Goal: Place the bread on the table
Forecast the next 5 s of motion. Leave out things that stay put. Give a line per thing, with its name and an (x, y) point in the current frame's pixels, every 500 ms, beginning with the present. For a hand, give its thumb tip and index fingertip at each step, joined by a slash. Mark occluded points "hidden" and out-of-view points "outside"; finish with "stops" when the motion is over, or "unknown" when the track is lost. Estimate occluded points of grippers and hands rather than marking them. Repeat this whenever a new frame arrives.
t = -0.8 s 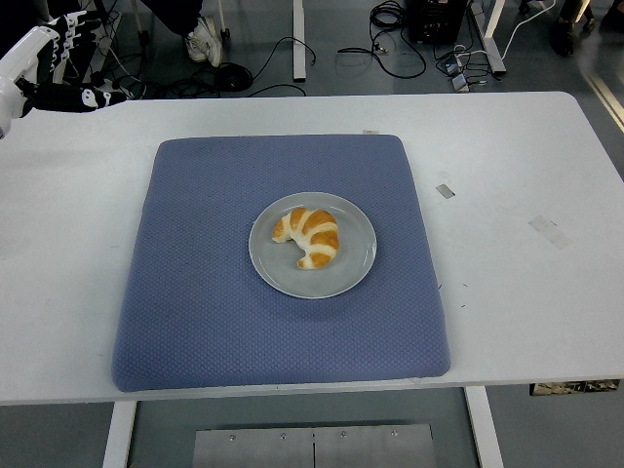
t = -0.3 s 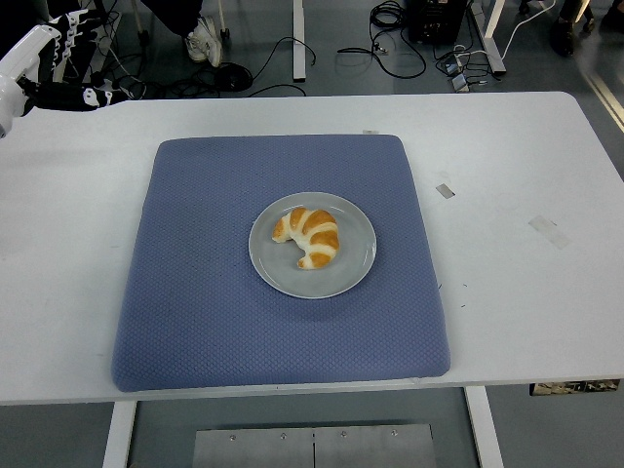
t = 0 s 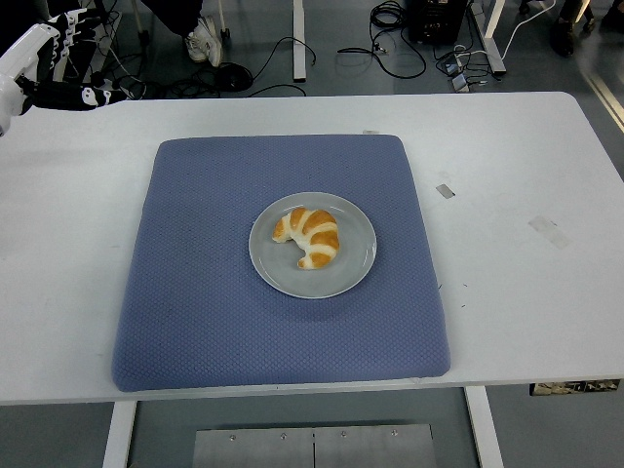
white and black robot hand: (126, 96)/(101, 19) (128, 96)/(102, 16) (130, 96)/(103, 15) (164, 124)/(149, 36) (214, 160)/(225, 70) (259, 195)/(294, 112) (279, 215)/(321, 144) (286, 234)/(330, 171) (291, 245)/(334, 189) (296, 251)/(336, 203) (297, 255)/(335, 214)

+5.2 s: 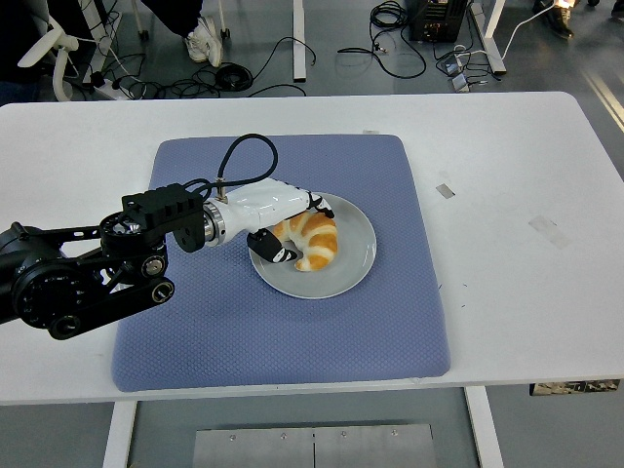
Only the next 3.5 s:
croissant bread: (307, 238) (305, 241) (298, 219) (264, 187) (218, 180) (186, 193) (180, 203) (184, 209)
white and black robot hand: (297, 255)/(333, 216) (301, 256)/(335, 223) (295, 232)/(325, 200) (261, 201)/(290, 167) (216, 192)/(242, 158) (185, 206)/(209, 170) (177, 214)/(201, 167) (178, 216)/(204, 155)

